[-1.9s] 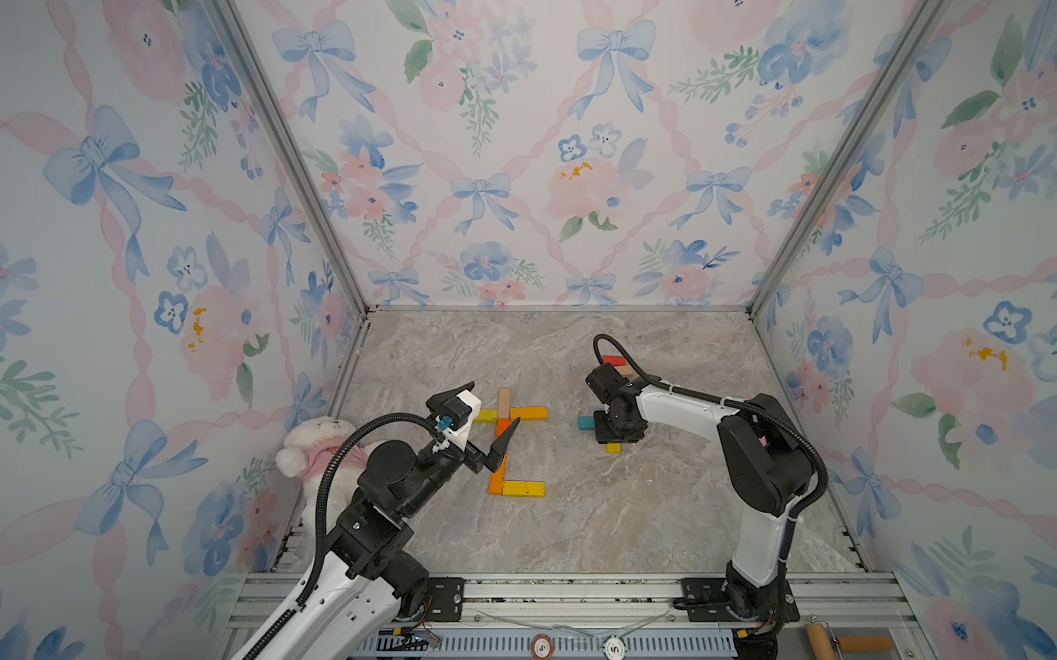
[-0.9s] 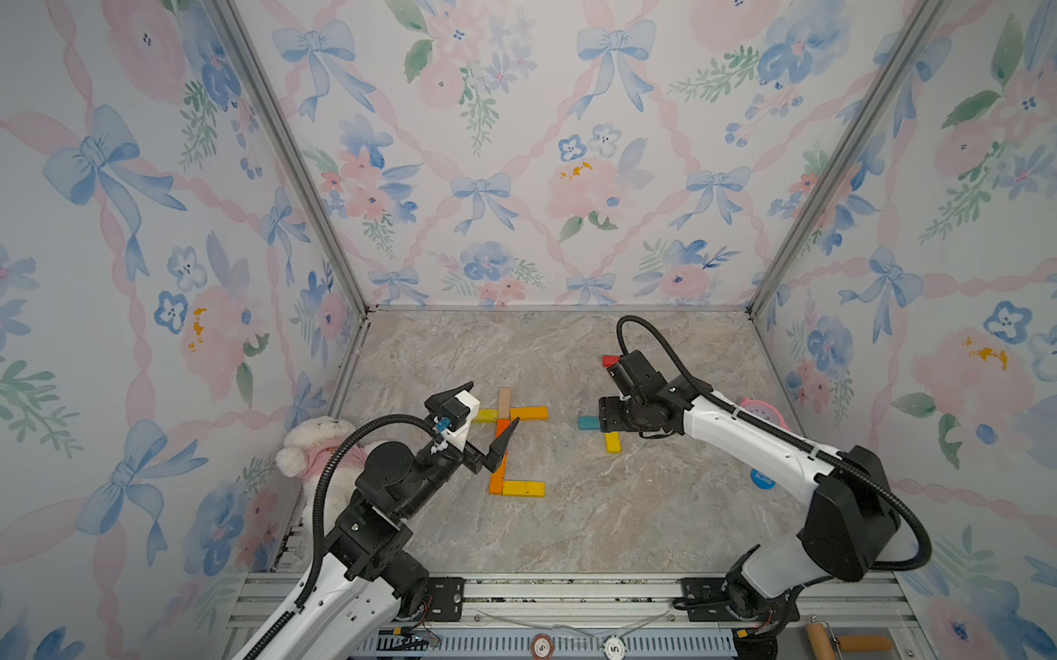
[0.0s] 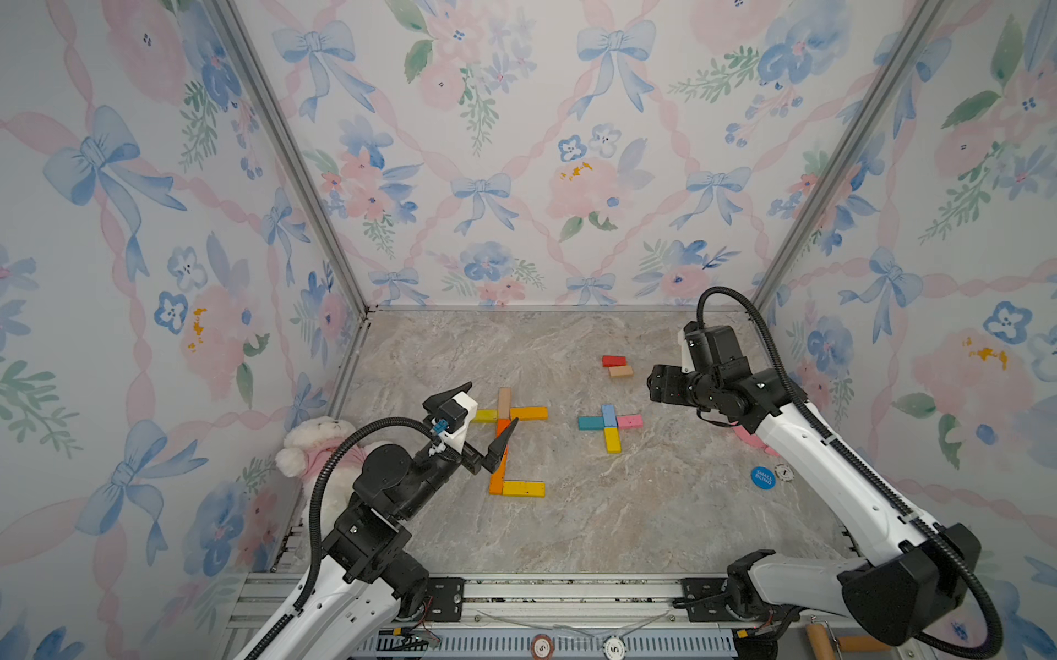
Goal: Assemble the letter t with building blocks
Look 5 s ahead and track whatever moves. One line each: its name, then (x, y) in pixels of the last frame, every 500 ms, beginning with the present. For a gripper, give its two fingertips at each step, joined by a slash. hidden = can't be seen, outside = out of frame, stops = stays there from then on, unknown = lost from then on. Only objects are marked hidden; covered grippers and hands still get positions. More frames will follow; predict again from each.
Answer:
robot's right gripper: (649, 381)/(685, 385) (638, 363)/(673, 366) (625, 350)/(656, 351) (618, 360)/(648, 356) (613, 365)/(642, 353) (607, 368)/(635, 354) (604, 368)/(631, 354) (606, 370)/(633, 355) (606, 363)/(632, 350) (609, 358)/(628, 349) (607, 360)/(621, 353)

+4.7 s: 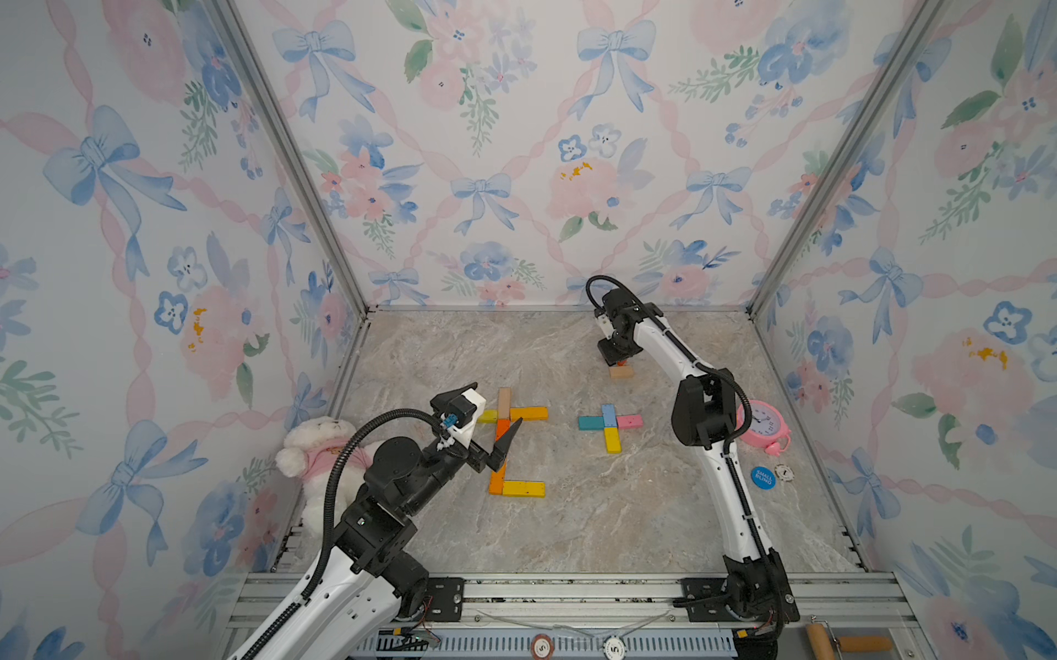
red block: (616, 360) (616, 360) (622, 354) (627, 366) (626, 396) hidden hidden hidden hidden hidden hidden
robot's right gripper: (608, 359)/(624, 351) (608, 360)/(619, 355) (612, 356)/(622, 353) (619, 357)/(631, 357) (618, 408)/(631, 407) (620, 446)/(633, 446) (616, 458)/(630, 458) (611, 462)/(625, 462) stops

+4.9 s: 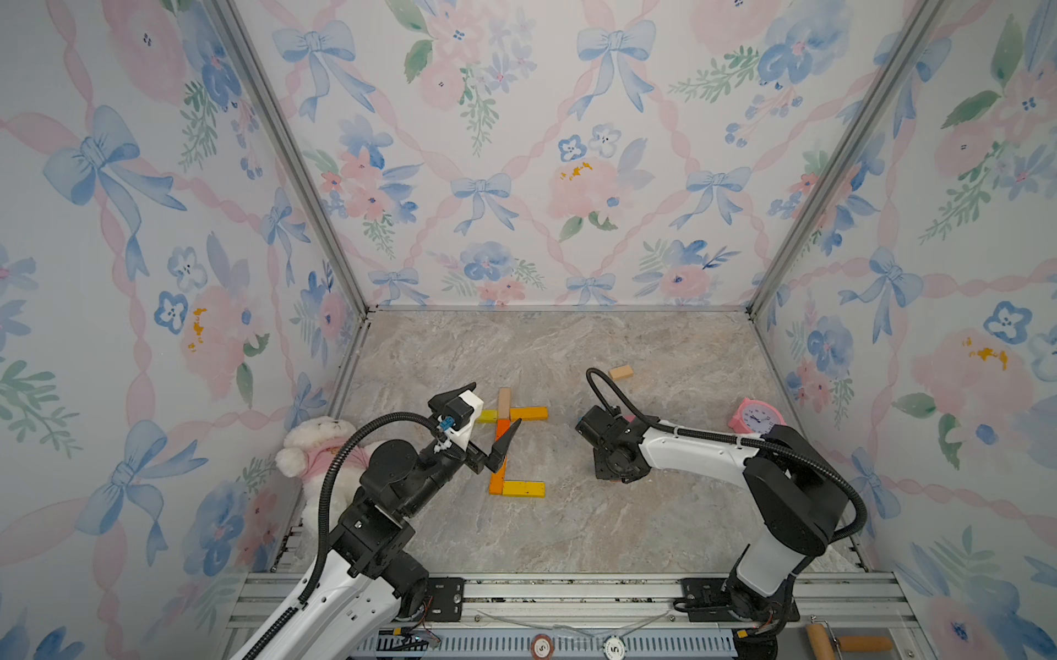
robot's right gripper: (608, 468)/(621, 467) (609, 467)/(622, 466) (610, 465)/(623, 464) (610, 464)/(623, 463) (601, 456)/(633, 454) (617, 424)/(639, 425) (627, 454)/(635, 455) (625, 460)/(633, 460) (624, 460)/(633, 461) (624, 461)/(633, 461) (633, 455)/(645, 456)

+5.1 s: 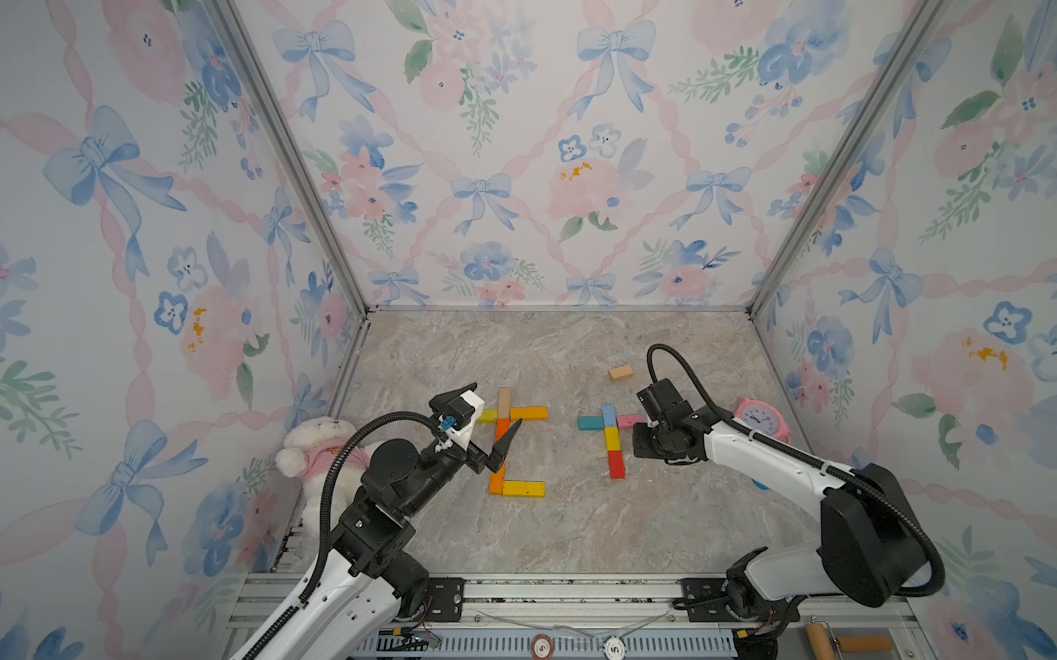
robot's right gripper: (635, 443)/(653, 444) (634, 382)/(663, 381) (619, 355)/(647, 354) (613, 360)/(642, 358) (620, 375)/(647, 371) (622, 379)/(649, 375) (618, 373)/(645, 369) (620, 383)/(647, 378) (618, 377)/(645, 372) stops

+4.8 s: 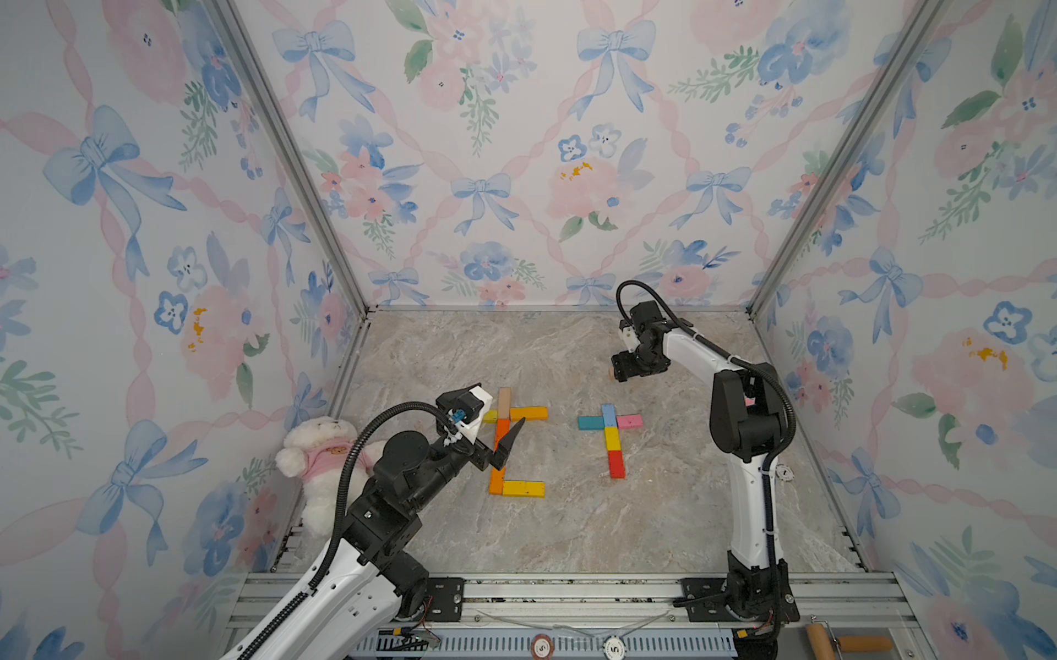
plain wooden block: (621, 371) (621, 371) (622, 369) (623, 368) (633, 366) (642, 382) (646, 417) (647, 446) (649, 467) (644, 472) (640, 473)
robot's right gripper: (615, 376)/(642, 370) (614, 373)/(638, 367) (616, 369)/(630, 365) (617, 369)/(627, 366) (626, 372)/(635, 368) (636, 389)/(644, 382) (643, 419)/(647, 408) (653, 466)/(653, 452) (652, 477)/(650, 463) (646, 478)/(643, 465) (642, 479)/(639, 466)

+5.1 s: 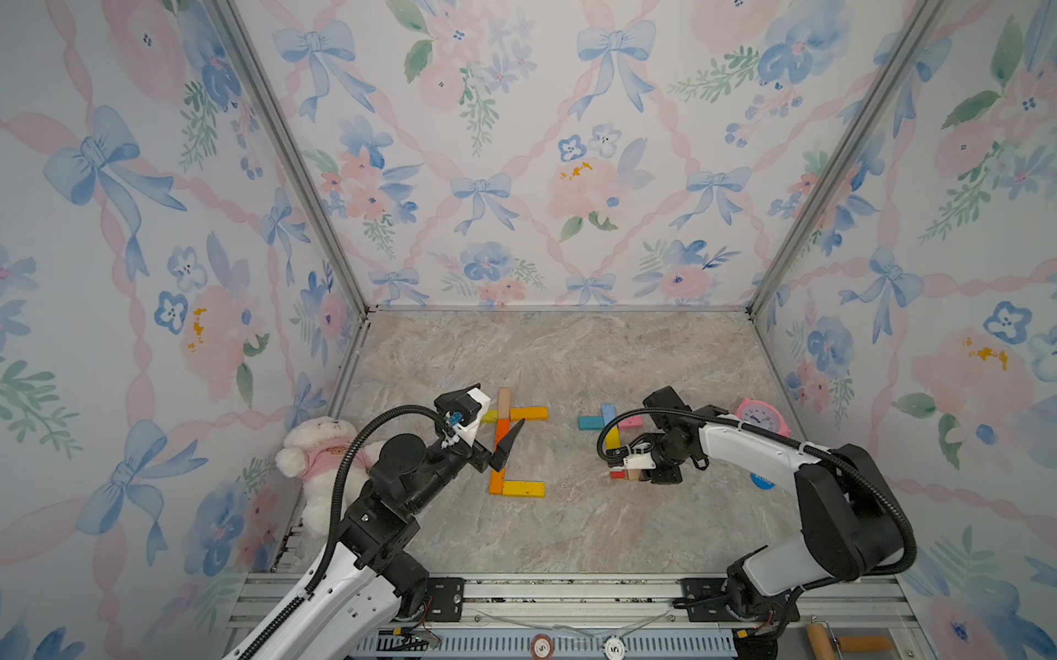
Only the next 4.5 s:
robot's right gripper: (641, 480)/(639, 467) (639, 479)/(637, 466) (638, 478)/(635, 466) (639, 487)/(634, 457) (641, 464)/(642, 437) (652, 455)/(652, 454) (656, 464)/(656, 463) (656, 470)/(656, 469) stops

